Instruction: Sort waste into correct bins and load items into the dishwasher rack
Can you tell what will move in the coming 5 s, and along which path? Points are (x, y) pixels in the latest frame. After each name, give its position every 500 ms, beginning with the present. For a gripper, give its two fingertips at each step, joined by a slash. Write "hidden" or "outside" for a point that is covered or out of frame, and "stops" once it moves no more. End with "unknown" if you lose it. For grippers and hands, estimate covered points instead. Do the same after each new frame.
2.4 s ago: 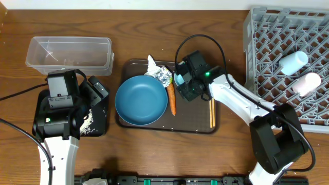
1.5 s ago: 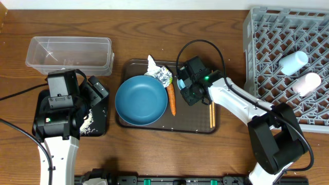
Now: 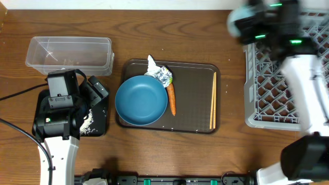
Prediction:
light blue bowl: (241, 22) (314, 15) (309, 12) (306, 21) (308, 26) (307, 32) (307, 35) stops
robot's right gripper: (238, 22)/(238, 22) (312, 12)/(312, 12) (306, 13)/(306, 13) (302, 19)/(302, 19) (316, 28)/(317, 29) (325, 33)/(326, 36) outside (232, 51)/(255, 61) (198, 83)/(221, 86) (192, 96)/(213, 98) (191, 98)/(211, 99)

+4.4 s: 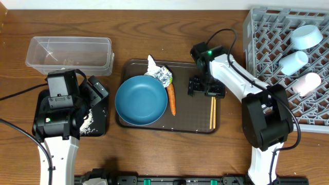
wooden chopstick: (212, 100) (208, 100) (202, 101) (202, 98) (246, 54) (268, 37) (256, 54) hidden hidden hidden hidden
robot's right gripper: (193, 95)/(214, 98) (190, 97)/(211, 99) (199, 98)/(207, 99) (202, 95)/(202, 95) (257, 34)/(257, 34) (267, 36)/(267, 36) (255, 41)/(275, 42) (238, 52)/(256, 55) (195, 88)/(213, 88) (196, 93)/(217, 94) (196, 94)/(216, 96)

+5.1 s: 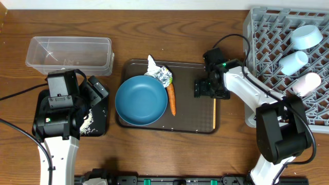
wooden chopstick: (214, 100) (210, 101) (205, 95) (229, 67) (265, 41) (264, 50) (258, 60) stops
robot's right gripper: (196, 94)/(216, 96) (199, 97)/(213, 98) (202, 96)/(202, 96) (228, 48)/(228, 48) (270, 36)/(270, 36) (261, 45)/(271, 46) (247, 49)/(262, 51) (190, 52)/(210, 49) (161, 68)/(182, 57) (187, 54)/(212, 48) (210, 48)/(236, 46)

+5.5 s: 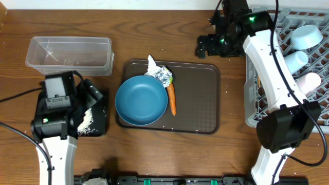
dark blue plate: (141, 100) (141, 100) (141, 100) (141, 100) (142, 100) (141, 98) (140, 75) (217, 25) (267, 25) (311, 37) (327, 45)
robot's left gripper: (69, 107)/(91, 88) (49, 136)/(60, 108) stops
robot's right gripper: (194, 54)/(218, 54) (151, 85)/(169, 69) (133, 120)/(143, 102) (125, 132)/(132, 116) (128, 126)/(131, 121) (129, 120)/(129, 120) (127, 88)/(127, 88) (199, 26)/(199, 26) (304, 4)/(304, 4) outside outside

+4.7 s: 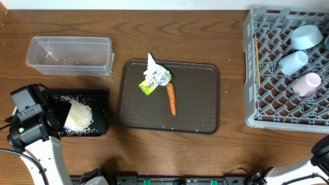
dark blue plate: (328, 42) (326, 47) (326, 53) (327, 55) stops
robot's left gripper: (49, 136)/(60, 108) (49, 136)/(60, 108) (49, 136)/(60, 108) (49, 136)/(60, 108) (49, 136)/(60, 108) (49, 136)/(60, 108) (49, 136)/(60, 108) (49, 136)/(60, 108) (49, 136)/(60, 108) (90, 116)/(102, 93) (141, 107)/(165, 102)
robot's right gripper: outside outside outside outside outside outside (240, 41)/(263, 48) (182, 73)/(204, 71) (222, 54)/(246, 58) (236, 52)/(260, 59) (236, 52)/(260, 59)

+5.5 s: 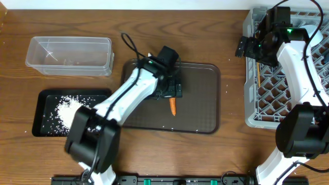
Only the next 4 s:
carrot: (172, 99) (172, 99) (172, 99) (172, 99) (171, 98) (149, 91) (98, 89) (73, 105) (75, 114)
robot's left gripper: (154, 95)/(178, 93) (164, 98)/(185, 98) (165, 92)/(182, 90) (167, 95)/(178, 93) (168, 94)/(174, 94) (150, 85)/(156, 83) (84, 86)/(88, 81) (63, 109)/(67, 103) (63, 113)/(68, 102)

